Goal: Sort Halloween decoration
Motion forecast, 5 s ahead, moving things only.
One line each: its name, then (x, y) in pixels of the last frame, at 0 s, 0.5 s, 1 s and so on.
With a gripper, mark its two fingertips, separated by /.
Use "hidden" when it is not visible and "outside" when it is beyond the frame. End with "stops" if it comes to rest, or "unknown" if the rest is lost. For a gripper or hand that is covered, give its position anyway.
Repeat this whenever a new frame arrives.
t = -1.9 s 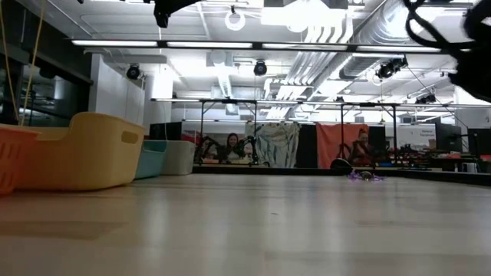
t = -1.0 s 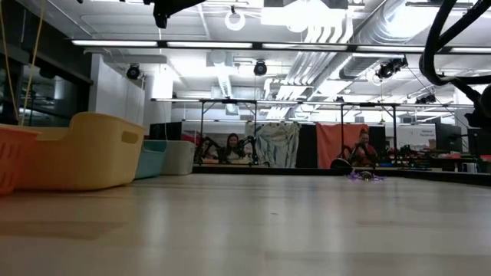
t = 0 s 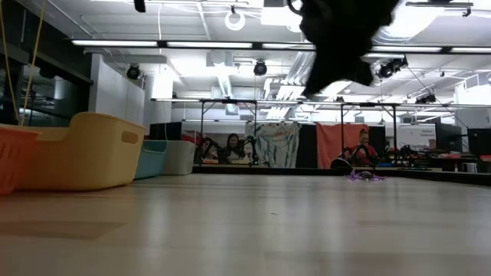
robot's left gripper: outside outside outside outside outside outside outside (216, 27)/(218, 10) (215, 34)/(219, 18) (210, 28)/(214, 14) (198, 17)/(202, 3)
robot's right gripper: (304, 94)/(304, 94) (242, 26)/(242, 26) (201, 31)/(201, 31) (124, 74)/(124, 74) (116, 105)/(121, 109) (134, 101)/(146, 111) (238, 107)/(242, 118) (297, 48)/(302, 64) (318, 96)/(330, 107) (361, 167)/(377, 168) (370, 173)/(372, 173)

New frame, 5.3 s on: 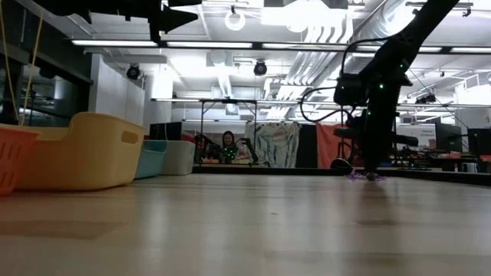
robot's left gripper: (197, 16)/(201, 2) (197, 16)/(201, 2) (198, 16)/(201, 1) (197, 16)/(201, 1) (197, 16)/(201, 1) (196, 14)/outside (187, 11)/outside (208, 31)/(209, 16) (229, 22)/(226, 4) (228, 27)/(227, 10) outside
robot's right gripper: (368, 174)/(368, 174) (355, 159)/(361, 159) (357, 164)/(361, 164) (362, 172)/(365, 172) (367, 180)/(370, 179) (370, 179)/(370, 178) (348, 132)/(349, 132) (271, 51)/(271, 51) (251, 18)/(251, 18) (253, 13)/(253, 13) (208, 65)/(208, 65)

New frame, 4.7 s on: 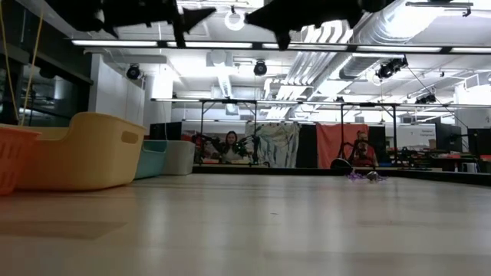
robot's left gripper: (215, 7)/outside outside outside outside outside outside (199, 28)/(199, 22) (202, 44)/(202, 44) (202, 47)/(202, 47) stops
robot's right gripper: (246, 21)/(246, 21) (182, 99)/(182, 99) (125, 123)/(125, 123) (125, 126)/(134, 133) (179, 97)/(183, 108) (290, 76)/(291, 94) (289, 16)/(289, 35) (326, 41)/(327, 69) outside outside outside

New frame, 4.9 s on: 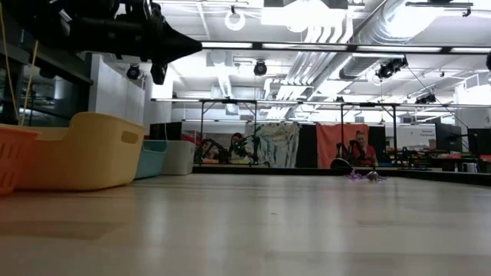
robot's left gripper: (203, 48)/(203, 48) (203, 49)/(203, 49) (203, 50)/(203, 50) (202, 50)/(202, 50) (196, 35)/(196, 35) (179, 15)/(179, 15) (180, 20)/(180, 20) (175, 2)/(175, 2) outside stops
robot's right gripper: outside outside outside outside outside outside (330, 127)/(330, 127) (239, 78)/(239, 78) (188, 52)/(188, 52) (131, 101)/(131, 101) (122, 99)/(125, 105)

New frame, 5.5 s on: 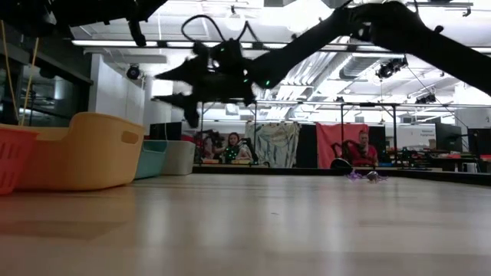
robot's left gripper: outside (174, 0)/(174, 0) (198, 29)/(198, 29) (211, 29)/(211, 29) (212, 22)/(212, 22) (212, 21)/(212, 21) (212, 22)/(212, 22) (212, 23)/(212, 23) stops
robot's right gripper: (156, 75)/(155, 93) (259, 84)/(258, 97) (287, 38)/(288, 52) (284, 29)/(285, 41) (285, 34)/(285, 36) (285, 35)/(285, 35) (326, 61)/(326, 61) outside outside outside outside

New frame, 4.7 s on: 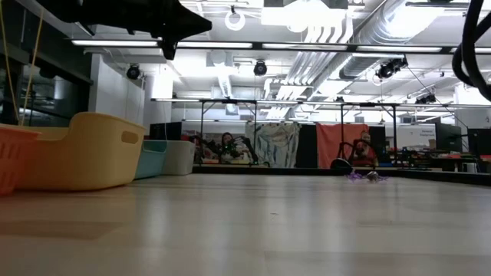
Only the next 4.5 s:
robot's left gripper: (211, 26)/(211, 26) (211, 27)/(211, 27) (211, 27)/(211, 27) (211, 29)/(211, 29) (210, 33)/(210, 33) (211, 28)/(211, 28) (212, 12)/(212, 12) (212, 10)/(212, 10) outside outside
robot's right gripper: outside outside outside outside (385, 76)/(385, 76) (244, 51)/(244, 51) (227, 16)/(227, 16) (227, 18)/(227, 18) (195, 83)/(195, 83) (117, 112)/(118, 112)

